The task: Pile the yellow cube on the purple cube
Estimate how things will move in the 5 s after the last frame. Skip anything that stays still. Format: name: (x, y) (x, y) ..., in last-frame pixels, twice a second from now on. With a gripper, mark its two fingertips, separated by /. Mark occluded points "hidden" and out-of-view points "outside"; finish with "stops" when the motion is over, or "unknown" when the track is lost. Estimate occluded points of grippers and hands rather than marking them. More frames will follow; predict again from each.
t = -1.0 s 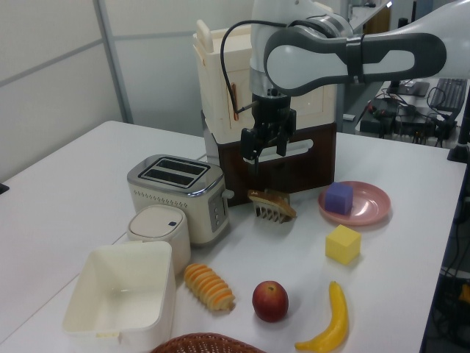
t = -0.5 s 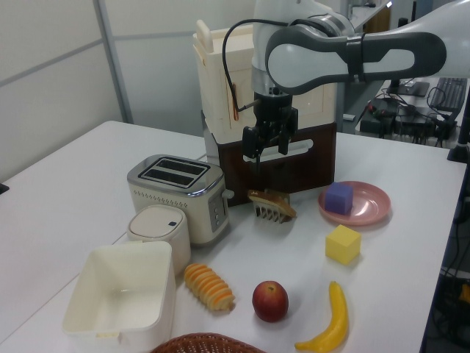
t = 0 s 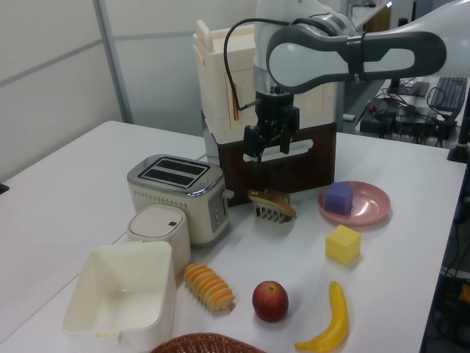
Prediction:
yellow cube: (343, 244) (343, 244) (343, 244) (343, 244) (343, 244) (343, 244) (343, 243) (344, 234) (344, 201) (341, 174) (342, 169)
gripper: (284, 153)/(257, 168) (325, 178)/(299, 194) (357, 188)/(333, 202) (359, 205)/(336, 220) (357, 220)/(334, 237) (357, 225)/(335, 243) (355, 230)/(337, 247) (351, 228)/(338, 240) (351, 191)/(336, 200) (352, 168)/(335, 174) (351, 157)/(334, 164)

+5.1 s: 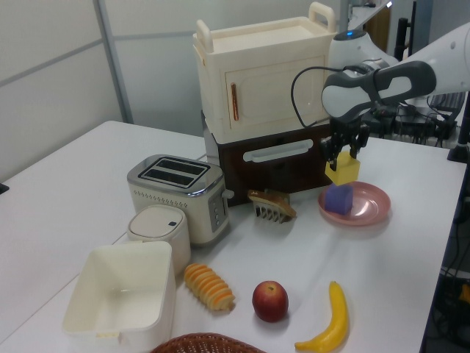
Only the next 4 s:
yellow cube: (342, 168) (346, 175) (345, 177) (340, 182) stops
gripper: (352, 161)/(335, 168) (356, 170)/(339, 176) (355, 171)/(338, 178) (349, 175)/(333, 183) (353, 172)/(329, 183) (353, 167)/(326, 179) (353, 131)/(324, 141) (317, 133)/(292, 148) (287, 153)/(261, 168)

